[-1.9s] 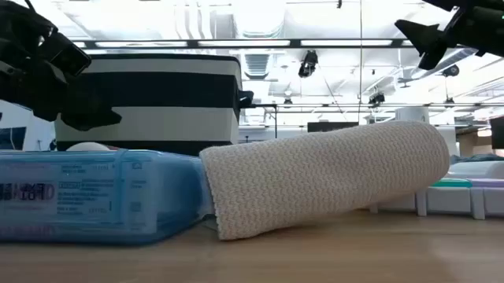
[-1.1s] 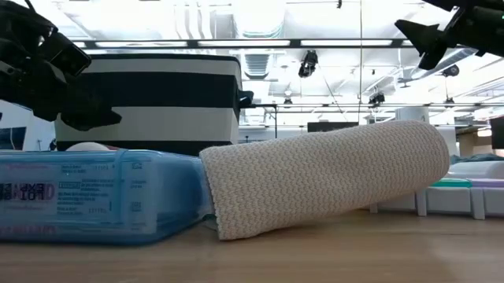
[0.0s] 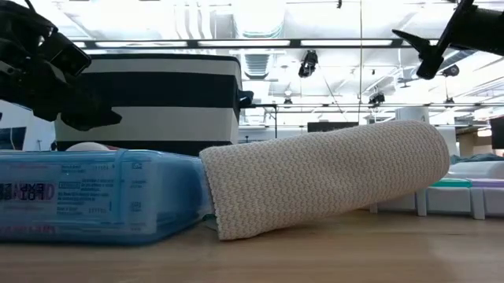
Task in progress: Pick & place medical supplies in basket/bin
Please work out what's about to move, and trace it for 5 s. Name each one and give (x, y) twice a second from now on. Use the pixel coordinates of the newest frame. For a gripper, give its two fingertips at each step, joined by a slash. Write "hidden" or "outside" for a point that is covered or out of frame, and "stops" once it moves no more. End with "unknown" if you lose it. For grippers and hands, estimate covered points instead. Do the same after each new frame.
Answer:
small white bottle: hidden hidden hidden hidden hidden hidden (354, 123) (273, 50) hidden hidden hidden
robot's left gripper: (117, 123)/(99, 114) (117, 123)/(99, 114) (117, 123)/(99, 114) (117, 123)/(99, 114) (117, 123)/(99, 114) (117, 123)/(99, 114) (117, 123)/(99, 114) (117, 123)/(99, 114) (116, 122)/(105, 102) (123, 118)/(125, 92) (104, 111)/(95, 95)
robot's right gripper: outside/(392, 32) (392, 29)/(385, 62) (406, 126)/(427, 137) (414, 172)/(422, 166) (420, 196)/(424, 187) (410, 195)/(414, 187) (364, 149)/(368, 147) (252, 37)/(261, 43) (206, 54)/(216, 62) (206, 36)/(223, 52) (221, 27)/(234, 27)

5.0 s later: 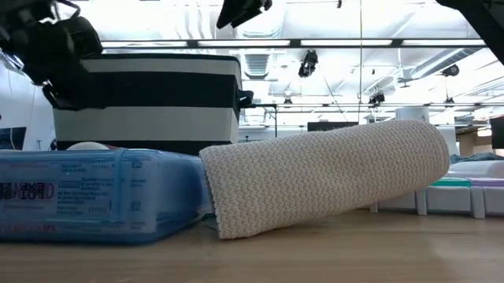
black and white striped basket: (147, 110) (149, 110) (148, 110) (148, 110) (148, 110) (148, 110) (149, 110) (150, 110) (155, 110) (161, 110) (166, 110)
white tube with red label: (96, 163) (96, 163) (166, 164) (161, 164) stops
robot's left gripper: (104, 111)/(95, 95) (136, 137)/(133, 148) (133, 163)/(130, 178) (127, 182)/(125, 187) (147, 123)/(147, 123) (139, 127)/(140, 127) (142, 147)/(151, 155) (139, 154)/(148, 164) (142, 165)/(152, 172) (147, 167)/(153, 176) (152, 168)/(156, 177)
robot's right gripper: (221, 27)/(234, 27) (231, 37)/(245, 36) (231, 37)/(245, 37) (231, 37)/(245, 37) (239, 39)/(250, 38) (258, 17)/(269, 18) (274, 22)/(283, 23) (273, 44)/(281, 43) (268, 51)/(277, 49) (262, 46)/(273, 46) (262, 46)/(274, 46)

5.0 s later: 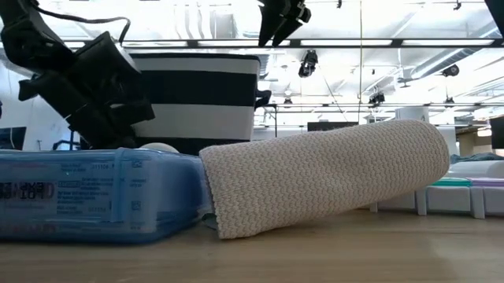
black and white striped basket: (166, 110) (172, 110) (178, 110) (182, 110) (182, 110) (182, 110) (182, 110) (182, 110) (164, 109) (159, 109) (159, 109)
beige elastic bandage roll: (324, 178) (328, 177) (332, 177) stops
white tube with red label: (158, 164) (165, 163) (172, 163) stops
pill organizer with coloured lids: (445, 197) (449, 197) (454, 197) stops
robot's left gripper: (152, 168)/(156, 177) (157, 166)/(164, 172) (179, 176)/(184, 181) (147, 162)/(152, 165) outside (189, 40)/(197, 41) (174, 69)/(184, 72) (132, 31)/(147, 26) (79, 45)/(84, 36) outside outside
robot's right gripper: (262, 46)/(274, 46) (262, 46)/(274, 46) (266, 48)/(277, 48) (268, 47)/(278, 46) (269, 25)/(279, 26) (281, 8)/(293, 14) (288, 4)/(299, 11) (291, 71)/(309, 73) (257, 94)/(274, 101) (281, 39)/(292, 49) (300, 41)/(306, 59)

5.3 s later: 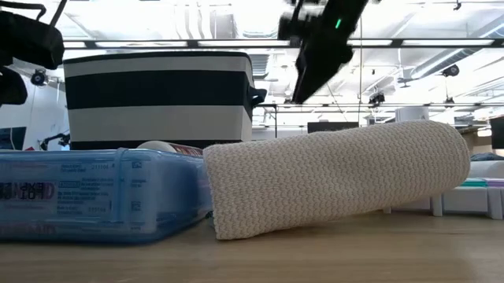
robot's right gripper: (296, 110)/(293, 108) (273, 176)/(264, 163) (262, 192)/(257, 184) (278, 109)/(275, 111) (220, 15)/(225, 24) (212, 35)/(222, 57) (325, 68)/(327, 76) (328, 173)/(356, 176) (327, 173)/(332, 174) (246, 31)/(249, 34) (197, 41)/(211, 62)

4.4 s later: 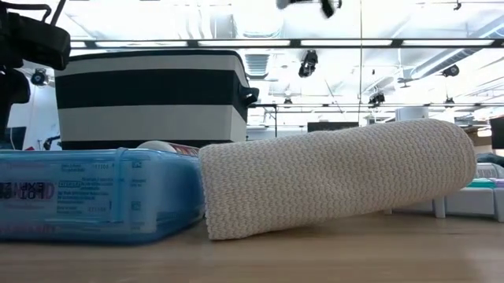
blue plastic Band-Aid box: (94, 196) (94, 196) (94, 196) (94, 196) (97, 196) (105, 198) (116, 199) (130, 202) (144, 205) (159, 208) (161, 209)
beige elastic bandage roll: (335, 178) (335, 178) (335, 178) (335, 178) (340, 178) (352, 181) (364, 186) (379, 189) (395, 192) (410, 194) (413, 195)
robot's left gripper: outside outside outside outside outside outside (9, 171)/(5, 130) (5, 186)/(4, 151) (62, 159)/(64, 116) (38, 188)/(45, 154) (96, 136)/(100, 92)
robot's right gripper: (265, 15)/(268, 19) (195, 51)/(205, 66) (221, 7)/(236, 34) outside/(235, 12) outside/(104, 19) outside outside/(91, 170) (40, 163)/(129, 199) (49, 183)/(135, 213) (61, 215)/(141, 236) (82, 229)/(150, 242)

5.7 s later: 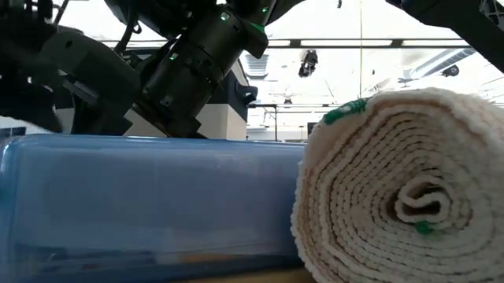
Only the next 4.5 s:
white printed plastic packet: hidden hidden hidden hidden hidden (38, 124) (44, 129) (48, 133) (51, 135) (54, 135)
robot's left gripper: (59, 128)/(61, 96) (23, 132)/(33, 118) (22, 136)/(33, 124) (20, 138)/(31, 128) (20, 138)/(32, 128) (13, 126)/(26, 113) (44, 116)/(61, 88) (47, 142)/(57, 123) (85, 48)/(86, 42) (66, 44)/(67, 38)
robot's right gripper: (84, 223)/(143, 228) (65, 145)/(119, 158) (57, 151)/(95, 165) (73, 179)/(108, 189) (32, 118)/(69, 136) (62, 196)/(99, 203) (54, 179)/(91, 190) (45, 158)/(83, 171) (165, 48)/(189, 57) (216, 45)/(239, 51)

